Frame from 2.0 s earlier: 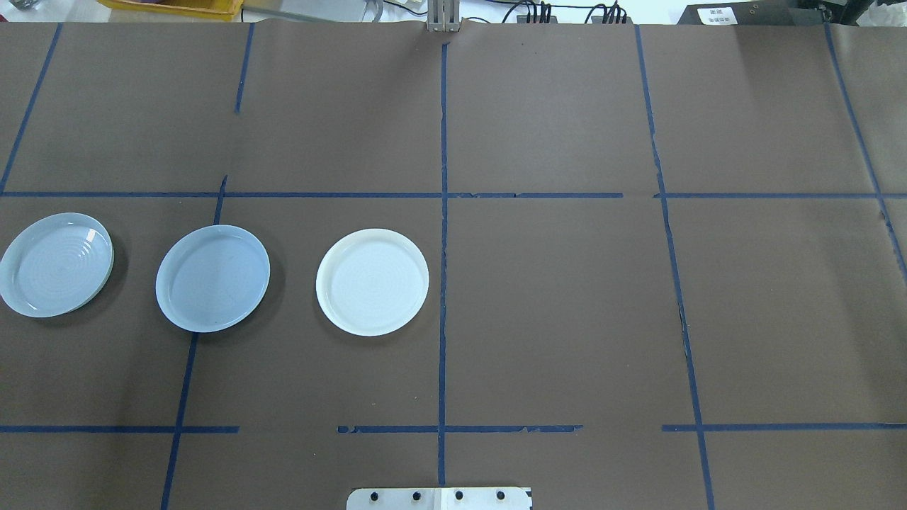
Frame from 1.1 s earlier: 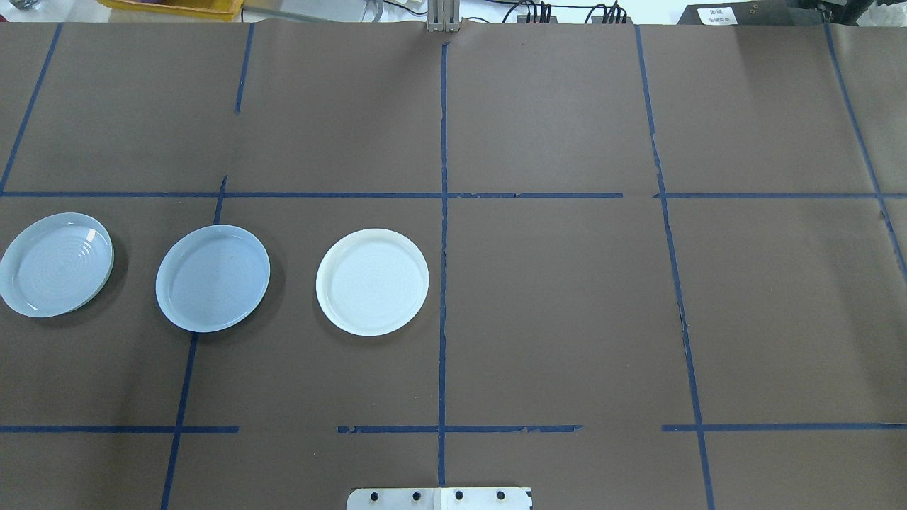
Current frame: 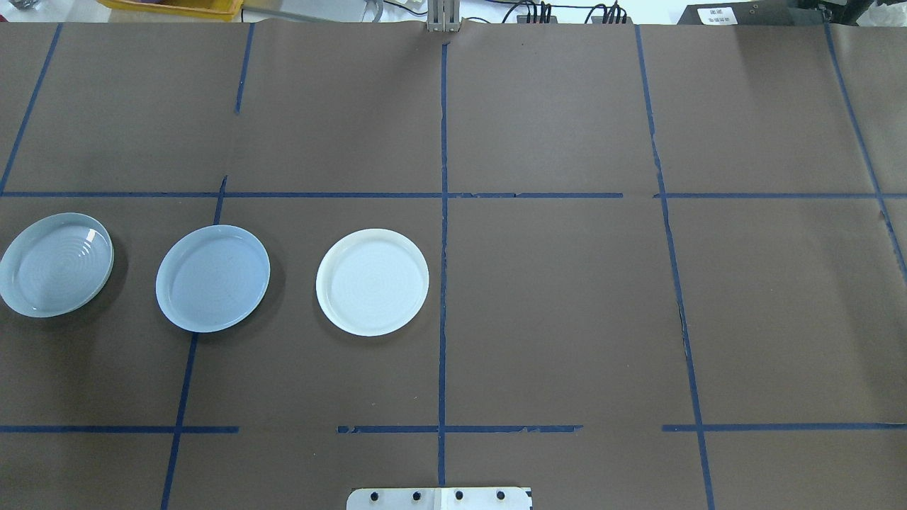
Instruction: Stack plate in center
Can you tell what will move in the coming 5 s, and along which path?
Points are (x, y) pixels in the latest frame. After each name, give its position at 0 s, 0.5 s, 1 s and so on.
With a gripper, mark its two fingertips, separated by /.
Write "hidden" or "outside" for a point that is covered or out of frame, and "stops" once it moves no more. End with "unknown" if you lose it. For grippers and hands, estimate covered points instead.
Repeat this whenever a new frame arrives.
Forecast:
light blue plate: (55, 265) (55, 265) (55, 265) (56, 267) (60, 271) (85, 255) (142, 235) (197, 255) (213, 276) stops
gripper: outside (9, 262)/(0, 279) (17, 268)/(0, 284) (17, 274)/(2, 282) (16, 275)/(7, 278) (38, 262)/(29, 266) (93, 250)/(85, 254) (150, 266)/(138, 272) (192, 261)/(155, 283) (277, 256)/(228, 286) (332, 276)/(284, 307)

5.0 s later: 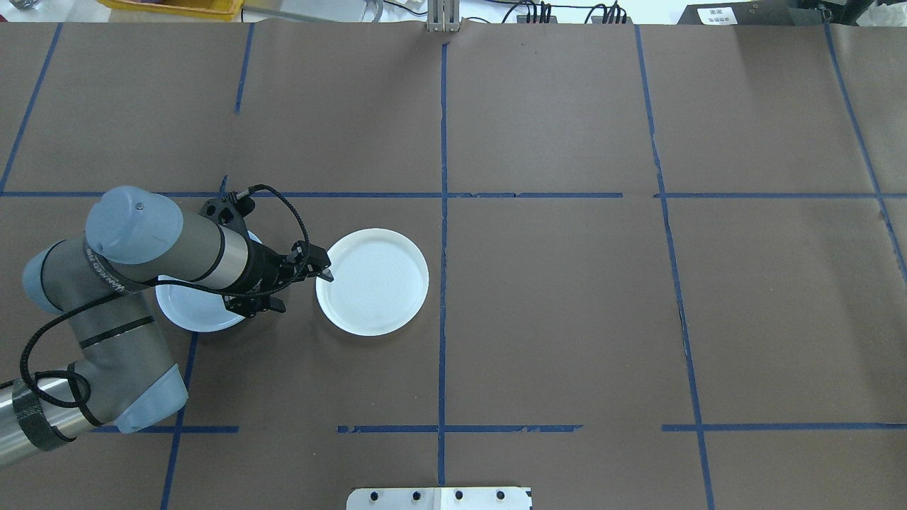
white plate: (371, 282) (371, 282) (372, 282) (376, 283) (344, 263) (242, 258) (196, 271) (201, 276) (211, 276) stops
gripper: (333, 276)/(285, 307) (340, 293)/(303, 315) (338, 298)/(317, 313) (334, 307)/(328, 310) (289, 282)/(283, 286) (184, 267)/(178, 272) (139, 276)/(133, 281) (137, 270)/(123, 278) (126, 244)/(78, 262) outside outside

